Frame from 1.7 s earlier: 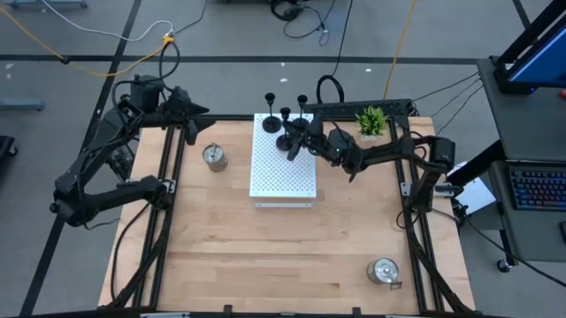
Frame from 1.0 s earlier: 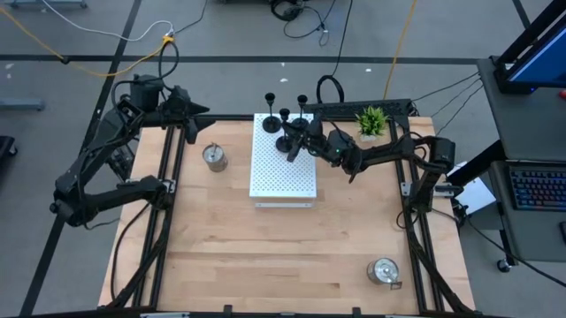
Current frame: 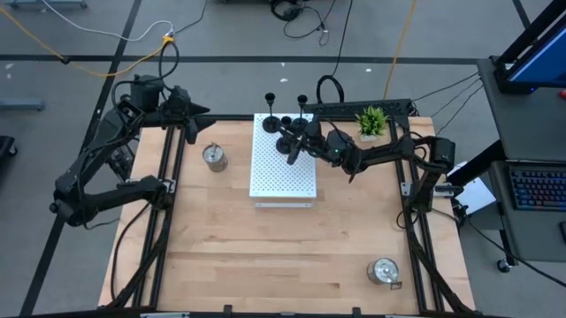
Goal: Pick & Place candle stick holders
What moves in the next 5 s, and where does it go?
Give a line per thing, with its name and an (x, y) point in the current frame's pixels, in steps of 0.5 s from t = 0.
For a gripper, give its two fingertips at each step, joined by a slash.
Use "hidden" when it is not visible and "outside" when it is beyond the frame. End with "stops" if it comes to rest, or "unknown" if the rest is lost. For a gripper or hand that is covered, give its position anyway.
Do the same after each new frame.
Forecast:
robot's left gripper: (210, 111)/(215, 121) (211, 112)/(216, 123) (211, 112)/(216, 123) (211, 112)/(216, 123) (211, 112)/(216, 123) (211, 112)/(216, 123) (211, 112)/(216, 122) (207, 108)/(214, 117) (205, 107)/(213, 116) (206, 108)/(215, 115) (219, 117)/(232, 128)
robot's right gripper: (280, 128)/(283, 124) (279, 130)/(284, 123) (278, 131)/(285, 122) (278, 131)/(285, 121) (279, 132)/(287, 121) (291, 137)/(300, 125) (311, 141)/(319, 131) (322, 147)/(328, 139) (331, 145)/(337, 139) (345, 149)/(350, 144) (353, 150)/(356, 145)

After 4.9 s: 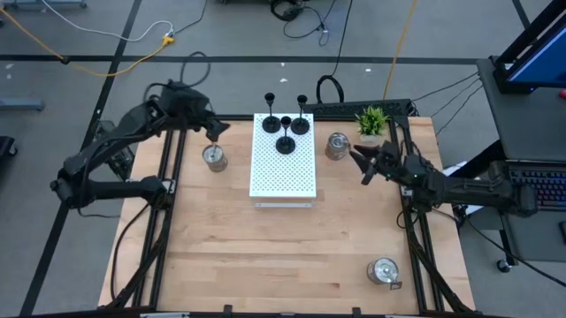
robot's left gripper: (215, 114)/(230, 125) (218, 130)/(233, 140) (213, 138)/(230, 144) (212, 140)/(230, 143) (230, 135)/(244, 135) (221, 131)/(239, 137) (209, 134)/(227, 143) (197, 144)/(214, 155) (196, 142)/(214, 152) (204, 138)/(222, 148) (205, 140)/(224, 147)

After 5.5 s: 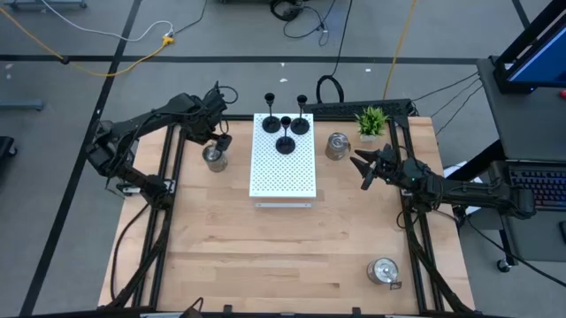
robot's left gripper: (202, 147)/(221, 153) (203, 148)/(222, 155) (203, 154)/(221, 159) (204, 155)/(222, 160) (204, 154)/(223, 159) (204, 154)/(222, 159) (204, 153)/(222, 160) (204, 153)/(222, 160) (207, 164)/(225, 169) stops

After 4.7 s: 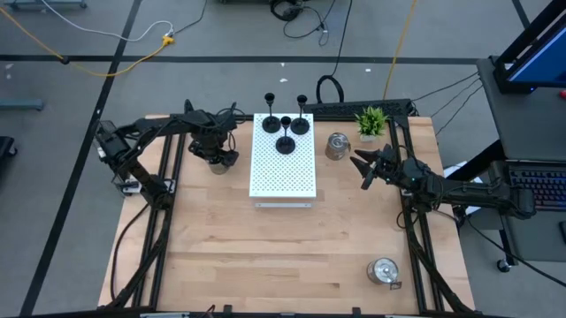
gray candle jar with metal lid: (218, 161) (218, 161) (218, 161) (218, 161) (215, 160) (218, 163) (223, 167) (230, 171) (245, 172) (259, 174) (270, 174)
robot's left gripper: (208, 163)/(226, 169) (208, 162)/(224, 168) (208, 162)/(224, 168) (207, 163)/(223, 170) (206, 161)/(222, 167) (203, 164)/(220, 172) (208, 160)/(225, 169) (225, 168)/(242, 176) (241, 172)/(256, 182) (251, 173)/(266, 182) (262, 167)/(278, 177)

